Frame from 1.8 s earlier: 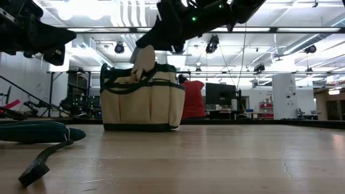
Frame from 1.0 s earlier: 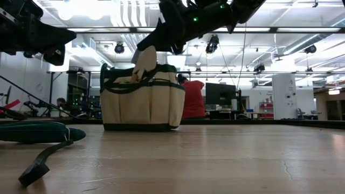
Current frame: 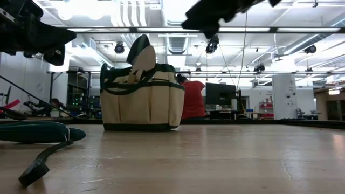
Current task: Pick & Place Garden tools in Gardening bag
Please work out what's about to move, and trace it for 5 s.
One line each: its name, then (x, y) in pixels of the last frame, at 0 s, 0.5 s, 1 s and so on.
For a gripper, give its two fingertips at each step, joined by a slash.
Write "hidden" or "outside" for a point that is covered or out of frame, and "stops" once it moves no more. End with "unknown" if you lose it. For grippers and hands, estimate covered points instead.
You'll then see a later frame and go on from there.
green pruning shears with strap: (16, 132) (16, 132) (16, 132) (16, 132) (16, 132) (16, 132) (20, 121) (64, 60) (119, 1) hidden hidden
robot's left gripper: (75, 38)/(74, 38) (78, 36)/(78, 36) (77, 28)/(77, 27) (78, 51)/(77, 50) (85, 56)/(76, 46) (43, 128)/(14, 130) (31, 142)/(21, 143) (100, 46)/(96, 41) outside outside outside
robot's right gripper: (189, 17)/(185, 25) (223, 7)/(213, 18) (220, 21)/(212, 30) (218, 20)/(211, 29) (217, 20)/(212, 27) (216, 22)/(213, 26) (217, 21)/(213, 26) (234, 8)/(227, 12) outside outside outside

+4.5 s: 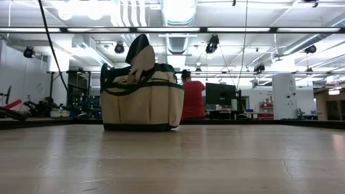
green pruning shears with strap: hidden hidden hidden hidden hidden hidden hidden (139, 0) (154, 2) (223, 2) (229, 4)

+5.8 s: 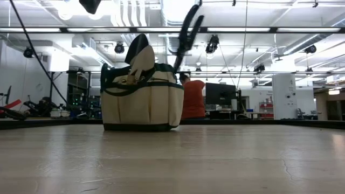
green pruning shears with strap: (187, 39) (197, 43) (197, 46) (192, 52) (187, 57) (184, 59) (183, 60) (182, 67) (184, 67) (177, 79) (177, 92)
robot's left gripper: outside outside (83, 12)/(82, 12) (74, 26)/(74, 26) (75, 38)/(74, 37) stops
robot's right gripper: outside outside outside outside outside outside (176, 2)/(176, 2) (173, 0)/(173, 0) (172, 10)/(172, 10) (160, 12)/(160, 12) (164, 31)/(164, 31)

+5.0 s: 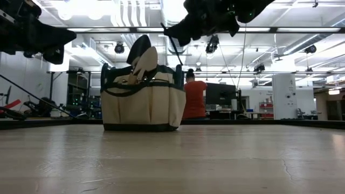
robot's right gripper: (164, 31)/(164, 31) (168, 38)/(168, 38) (167, 31)/(166, 33) outside outside outside (265, 21)/(265, 22) (276, 20)/(276, 20) (278, 26)/(278, 26) (276, 30)/(276, 30) (276, 30)/(276, 30)

